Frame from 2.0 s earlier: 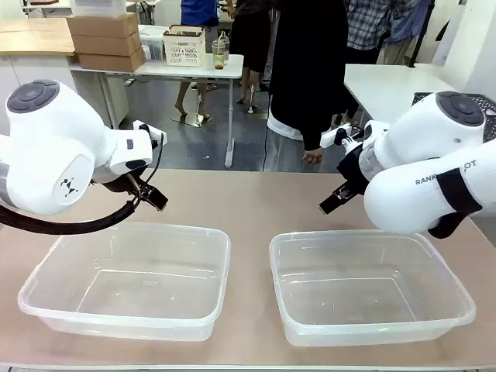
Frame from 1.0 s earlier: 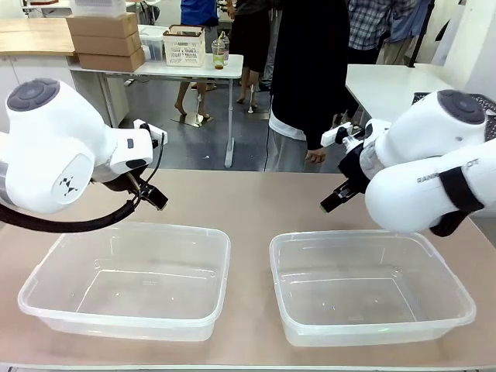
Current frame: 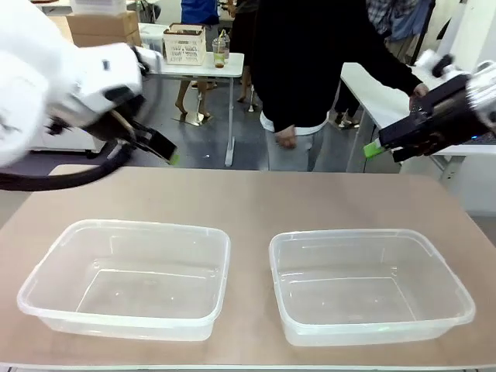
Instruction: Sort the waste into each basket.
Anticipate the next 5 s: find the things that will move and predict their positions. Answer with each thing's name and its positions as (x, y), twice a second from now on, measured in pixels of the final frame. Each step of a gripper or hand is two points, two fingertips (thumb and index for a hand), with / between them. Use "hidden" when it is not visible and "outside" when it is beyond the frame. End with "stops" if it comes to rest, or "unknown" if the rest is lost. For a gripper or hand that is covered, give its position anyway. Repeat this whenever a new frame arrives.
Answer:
dark gray perforated basket: (465, 118) (431, 137) (402, 185) (404, 190) (406, 195) (406, 195) hidden hidden (406, 195) stops
crushed red can: hidden (436, 126) (413, 181) (412, 188) (411, 195) (417, 195) hidden hidden hidden (413, 195) (414, 197)
crushed red can: hidden hidden (394, 169) (397, 173) (400, 177) hidden hidden hidden hidden hidden hidden
hand on the left: (295, 145)/(290, 149) (267, 158)/(263, 165) (251, 160)/(248, 167) outside outside outside outside outside (385, 153)/(381, 165) outside outside
hand on the right: (413, 107)/(426, 101) (406, 109)/(418, 105) (405, 153)/(420, 150) outside outside outside outside outside (398, 150)/(415, 157) outside outside
robot's left gripper: (173, 160)/(141, 145) (109, 83)/(95, 94) (66, 59)/(57, 80) (84, 73)/(74, 91) outside outside (21, 202)/outside (44, 240)/(9, 247) (69, 239)/(34, 241) (68, 236)/(60, 237) (69, 250)/(61, 251)
robot's right gripper: (393, 161)/(368, 152) (447, 141)/(459, 98) (461, 149)/(476, 104) (452, 147)/(466, 102) (293, 188)/(272, 153) (260, 222)/(229, 195) (245, 254)/(196, 242) (249, 258)/(201, 247) (264, 284)/(216, 276) (227, 287)/(217, 285) (226, 284)/(217, 282)

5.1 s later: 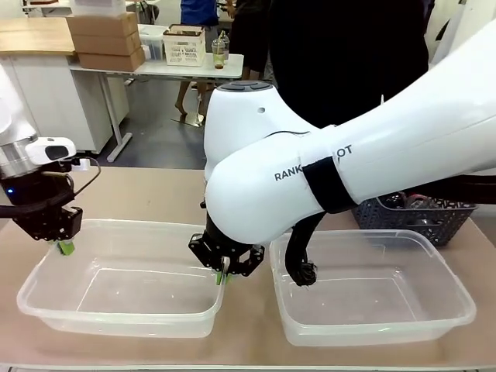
clear plastic bin: (128, 278) (130, 269) (146, 249) (177, 231) (217, 219) (247, 213) (265, 215) stops
crushed red can: (415, 197) (404, 195) (407, 193) (412, 195) (406, 196) (405, 196) (411, 192) (403, 188) hidden (277, 113) (276, 211)
crushed red can: hidden hidden hidden hidden hidden hidden (407, 219) (391, 219) (387, 217) stops
hand on the left: outside outside outside (407, 176)/(408, 189) (399, 180)/(397, 193) (397, 187)/(392, 199) (405, 200)/(395, 208) (355, 154)/(346, 161) (357, 128)/(355, 141) (271, 88)/(258, 121) (291, 147)/(279, 167)
hand on the right: outside (400, 195)/(413, 197) (403, 179)/(418, 187) (401, 169)/(415, 180) (399, 172)/(418, 185) (400, 175)/(420, 189) (405, 179)/(419, 190) (401, 181)/(416, 194) outside outside outside
robot's left gripper: (69, 253)/(64, 253) (70, 243)/(67, 243) (72, 222)/(68, 223) (85, 215)/(82, 216) (123, 197)/(119, 198) (179, 179)/(176, 180) (186, 188)/(182, 189) stops
robot's right gripper: (225, 284)/(220, 283) (226, 283)/(223, 282) (253, 246)/(250, 246) (271, 236)/(268, 235) (300, 235)/(297, 234) (355, 212)/(351, 211) (354, 217)/(351, 217) stops

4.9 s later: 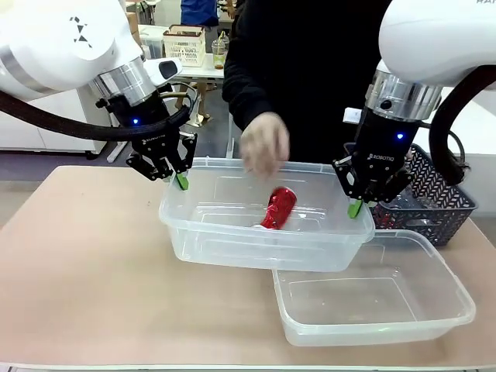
clear plastic bin: (267, 215) (267, 215) (267, 215) (267, 215) (267, 215) (267, 215) (267, 215) (267, 215) (267, 215) (257, 199) (240, 173)
crushed red can: (277, 210) (268, 213) (282, 219) (285, 222) (285, 222) (286, 222) (290, 222) (290, 222) (289, 222) (279, 207) (263, 183)
crushed black patterned can: hidden (319, 117) (252, 207) (247, 215) (250, 215) (250, 215) (250, 215) (251, 215) (252, 215) (244, 199) (230, 174)
crushed red can: (387, 217) (387, 217) (387, 217) (379, 200) (334, 133) (289, 130) (314, 209) (319, 217) (325, 224) (314, 212) (293, 186)
hand on the left: (284, 157)/(271, 177) (315, 107)/(311, 129) (263, 175)/(239, 197) (307, 122)/(307, 135) (319, 115)/(320, 138) (275, 103)/(273, 127) (291, 124)/(284, 136) (263, 121)/(257, 142) (234, 118)/(231, 147) (213, 117)/(209, 150) (195, 116)/(190, 152)
hand on the right: outside (353, 112)/(349, 138) (403, 206)/(420, 207) (396, 192)/(415, 195) (356, 127)/(360, 145) outside (403, 141)/(412, 149) (380, 137)/(379, 149) (358, 133)/(347, 149) (334, 131)/(320, 152) (309, 130)/(298, 156)
robot's left gripper: (186, 188)/(183, 189) (186, 188)/(183, 189) (186, 188)/(183, 189) (186, 188)/(183, 189) (186, 188)/(183, 189) (186, 188)/(183, 189) (186, 188)/(183, 189) (186, 188)/(183, 189) (186, 188)/(183, 189) (184, 179)/(181, 180) (173, 144)/(171, 145)
robot's right gripper: (356, 217)/(353, 217) (356, 217)/(353, 217) (356, 217)/(353, 217) (356, 217)/(353, 217) (356, 217)/(353, 217) (356, 217)/(353, 217) (356, 217)/(353, 217) (356, 217)/(353, 217) (356, 217)/(353, 217) (348, 206)/(345, 206) (310, 169)/(307, 168)

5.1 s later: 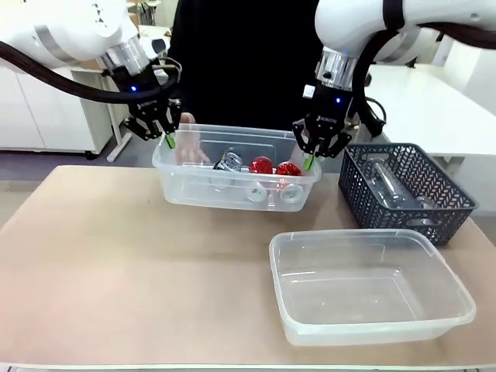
clear plastic bin: (236, 167) (236, 167) (236, 167) (244, 163) (247, 162) (245, 165) (244, 165) (244, 164) (205, 162) (141, 159) (103, 174)
crushed red can: (260, 178) (260, 178) (260, 178) (267, 173) (269, 172) (267, 175) (266, 175) (266, 173) (218, 169) (138, 164) (103, 180)
crushed black patterned can: (227, 169) (232, 169) (233, 169) (239, 165) (241, 165) (239, 167) (237, 167) (239, 166) hidden hidden hidden
crushed red can: (289, 181) (289, 181) (289, 181) (296, 175) (297, 174) (295, 176) (294, 177) (293, 174) (239, 177) (149, 185) (97, 205)
hand on the right: (304, 130)/(293, 157) (304, 130)/(293, 157) (304, 130)/(293, 157) (308, 125)/(302, 152) (309, 124)/(307, 150) (306, 127)/(306, 151) (305, 127)/(306, 152) (304, 125)/(305, 149) outside outside outside
robot's left gripper: (174, 147)/(171, 148) (172, 147)/(170, 148) (172, 147)/(170, 148) (180, 141)/(166, 145) (188, 115)/(156, 124) (193, 117)/(157, 127) (193, 112)/(157, 123) (180, 103)/(137, 114) (185, 152)/(138, 163) (271, 213)/(223, 227) (291, 237)/(244, 249)
robot's right gripper: (309, 171)/(307, 170) (309, 171)/(307, 170) (309, 170)/(307, 170) (335, 152)/(306, 142) (340, 135)/(314, 118) (341, 142)/(310, 122) (341, 140)/(310, 120) (422, 140)/(384, 121) outside/(476, 158) (478, 249)/(433, 255) (487, 263)/(442, 272)

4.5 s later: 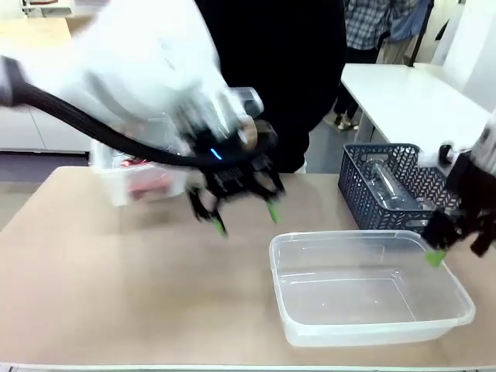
clear plastic bin: (141, 159) (103, 174) (73, 187) stops
clear plastic bin: (367, 288) (367, 288) (367, 288) (366, 287) (363, 286) (366, 295) (368, 304) (358, 272) (348, 240) (337, 216) (288, 192)
crushed red can: (138, 164) (103, 180) (75, 192) stops
crushed red can: (149, 185) (97, 205) (56, 222) stops
clear plastic cup: (425, 208) hidden hidden hidden hidden hidden hidden hidden (391, 200) stops
large clear plastic bottle: (391, 187) (391, 187) (391, 187) (392, 188) (397, 195) stops
hand on the left: outside outside outside outside (384, 139)/(377, 152) (393, 162)/(383, 173) (402, 184)/(388, 194) (396, 179)/(386, 191) (390, 173)/(384, 189) (385, 167)/(382, 188) (385, 165)/(380, 186)
hand on the right: outside outside (268, 142)/(275, 153) (301, 147)/(304, 157) (396, 185)/(424, 190) (403, 187)/(425, 196) (410, 190)/(426, 202) (407, 188)/(424, 200) (404, 185)/(422, 199) (406, 186)/(427, 201) (406, 186)/(428, 204)
robot's left gripper: (271, 213)/(223, 227) (291, 237)/(244, 249) (294, 272)/(246, 279) (273, 286)/(259, 287) (271, 295)/(270, 295) (272, 295)/(268, 295) (272, 293)/(268, 293) (268, 262)/(263, 262) (228, 221)/(224, 222) (240, 233)/(235, 234) (188, 183)/(184, 184)
robot's right gripper: (478, 249)/(433, 255) (487, 263)/(442, 272) (460, 297)/(416, 305) (462, 292)/(417, 296) (445, 286)/(439, 286) (443, 285)/(428, 286) (438, 285)/(435, 285) (456, 257)/(454, 257) (410, 192)/(407, 193) (422, 195)/(419, 196) (351, 165)/(349, 165)

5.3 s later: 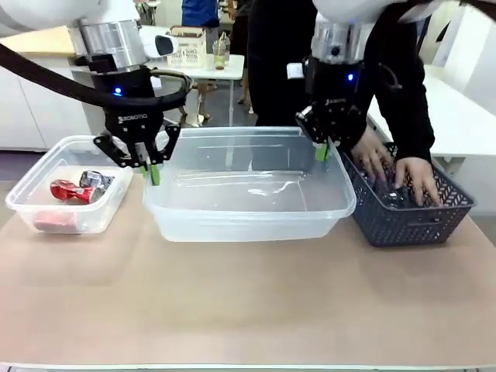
clear plastic bin: (249, 184) (251, 192) (253, 200) (256, 208) stops
clear plastic cup: (394, 198) (392, 196) (391, 195) (390, 194) hidden (258, 101) (240, 194) (233, 212) (220, 216) (215, 218) (214, 218)
large clear plastic bottle: (399, 195) (402, 196) (404, 197) (407, 198) (398, 178) (392, 184) (401, 182) (353, 87) (264, 68) (231, 90) (234, 139)
small water bottle with blue cap: hidden hidden hidden hidden (366, 181) (366, 181) (366, 181) (366, 181) (366, 181) (339, 161) (295, 128)
hand on the left: (391, 163)/(384, 181) (394, 169)/(387, 184) (397, 175)/(391, 188) (400, 181)/(394, 191) (322, 124)/(318, 139) (266, 100)/(254, 123) (254, 164)/(239, 175) (263, 102)/(266, 119) (249, 64)/(223, 63) (245, 54)/(210, 49) (248, 62)/(217, 62)
hand on the right: (398, 186)/(420, 205) (401, 189)/(427, 204) (403, 191)/(433, 203) (406, 194)/(439, 202) (412, 150)/(435, 167) (358, 112)/(370, 126) (380, 167)/(417, 182) (363, 73)/(364, 103) (361, 140)/(383, 161) outside outside
robot's left gripper: (158, 184)/(153, 185) (172, 204)/(168, 205) stops
robot's right gripper: (323, 160)/(320, 160) (329, 180)/(327, 181) (328, 185)/(326, 185) stops

